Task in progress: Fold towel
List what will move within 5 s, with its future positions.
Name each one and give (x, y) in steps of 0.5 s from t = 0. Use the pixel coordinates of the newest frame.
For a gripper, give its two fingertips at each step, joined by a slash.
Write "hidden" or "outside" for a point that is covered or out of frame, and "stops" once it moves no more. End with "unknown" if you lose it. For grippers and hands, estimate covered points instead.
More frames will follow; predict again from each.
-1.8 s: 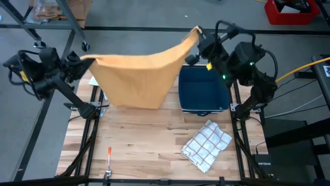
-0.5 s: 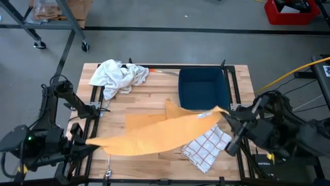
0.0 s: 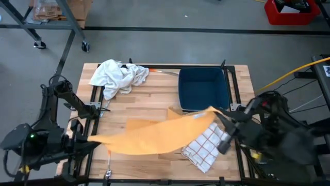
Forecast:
orange towel: (155, 133) (154, 132) (148, 128) (149, 121) (150, 117) (150, 123) (151, 128) (152, 133) (152, 137) (151, 135) (151, 134)
robot's left gripper: (104, 140)/(104, 140) (119, 129)/(119, 129) (120, 107)/(120, 107) (120, 92)/(120, 92) (122, 96)/(122, 96) (118, 121)/(118, 121) (116, 142)/(116, 142) (114, 149)/(114, 149) (114, 155)/(114, 155) (113, 141)/(113, 141) (117, 143)/(117, 143)
robot's right gripper: (212, 107)/(212, 107) (196, 106)/(196, 106) (189, 96)/(190, 95) (189, 73)/(189, 73) (187, 76)/(188, 76) (190, 103)/(190, 102) (193, 129)/(193, 129) (194, 152)/(194, 152) (192, 153)/(192, 153) (186, 142)/(186, 142) (191, 139)/(191, 139)

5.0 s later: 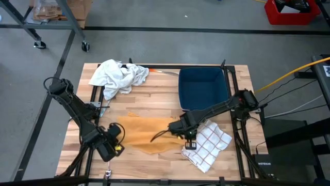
robot's left gripper: (117, 143)/(117, 143) (113, 162)/(113, 162) (108, 160)/(108, 160) (109, 149)/(109, 149) (116, 139)/(116, 139) (118, 135)/(118, 135) (121, 129)/(125, 130) (125, 124)/(128, 125) (120, 124)/(122, 126) (125, 133)/(125, 136) (129, 138)/(128, 141)
robot's right gripper: (191, 139)/(191, 139) (196, 163)/(196, 162) (188, 169)/(188, 168) (188, 153)/(188, 153) (189, 144)/(189, 144) (186, 139)/(186, 137) (184, 137)/(185, 131) stops

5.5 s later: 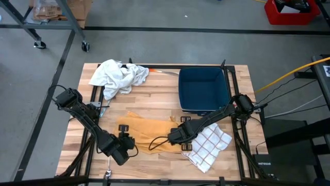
robot's left gripper: (130, 138)/(130, 142) (132, 137)/(132, 139) (135, 129)/(135, 130) (137, 121)/(137, 121) (137, 119)/(137, 119) (131, 120)/(131, 120) stops

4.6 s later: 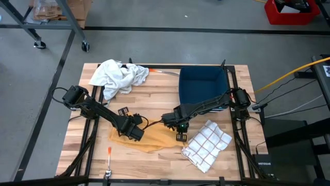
orange towel: (146, 134) (146, 134) (146, 134) (146, 134) (146, 133) (146, 131) (146, 131) (146, 131) (146, 131) (145, 130) (143, 128)
robot's left gripper: (131, 120)/(131, 121) (131, 120)/(131, 121) (131, 120)/(131, 121) (131, 120)/(131, 121) (131, 120)/(131, 121) (126, 113)/(128, 117) (123, 110)/(127, 113) (128, 128)/(132, 131) (132, 137)/(136, 141) (128, 140)/(132, 143) (124, 127)/(128, 130)
robot's right gripper: (182, 132)/(182, 131) (181, 133)/(182, 130) (180, 136)/(180, 132) (182, 134)/(182, 133) (180, 125)/(180, 124) (177, 124)/(177, 120) (176, 126)/(176, 120) (176, 130)/(176, 125) (173, 125)/(172, 120) (174, 128)/(173, 123) (170, 146)/(168, 141)

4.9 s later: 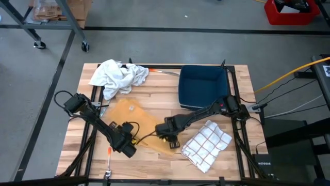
orange towel: (143, 128) (144, 130) (144, 133) (145, 136) stops
robot's left gripper: (124, 129)/(127, 132) (129, 122)/(132, 125) (133, 126)/(136, 130) (138, 144)/(139, 150) (141, 157)/(140, 162) stops
robot's right gripper: (171, 141)/(170, 136) (159, 161)/(157, 155) (156, 155)/(154, 150) (166, 150)/(163, 146) (170, 157)/(165, 155) (169, 155)/(164, 153) (166, 155)/(161, 154) (169, 149)/(165, 148) (168, 144)/(164, 143) (167, 154)/(162, 152) (166, 157)/(161, 156)

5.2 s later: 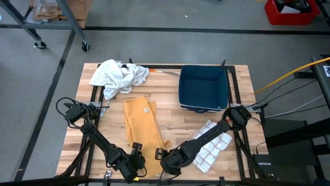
orange towel: (144, 136) (144, 136) (144, 136) (144, 136) (144, 136) (144, 136) (144, 135) (143, 131) (143, 128) (143, 125) (143, 123)
robot's left gripper: (143, 157)/(142, 162) (144, 157)/(142, 162) (144, 157)/(142, 162) (144, 157)/(142, 162) (144, 157)/(143, 162) (147, 157)/(146, 163) (141, 149)/(140, 154) (132, 159)/(132, 162) (137, 170)/(137, 170) (139, 165)/(139, 166) (137, 163)/(137, 163)
robot's right gripper: (167, 159)/(162, 158) (170, 162)/(165, 161) (169, 163)/(164, 162) (168, 162)/(163, 161) (167, 162)/(165, 161) (165, 160)/(165, 160) (160, 158)/(160, 158) (154, 150)/(154, 150) (146, 134)/(146, 134) (141, 116)/(141, 116) (140, 108)/(140, 108)

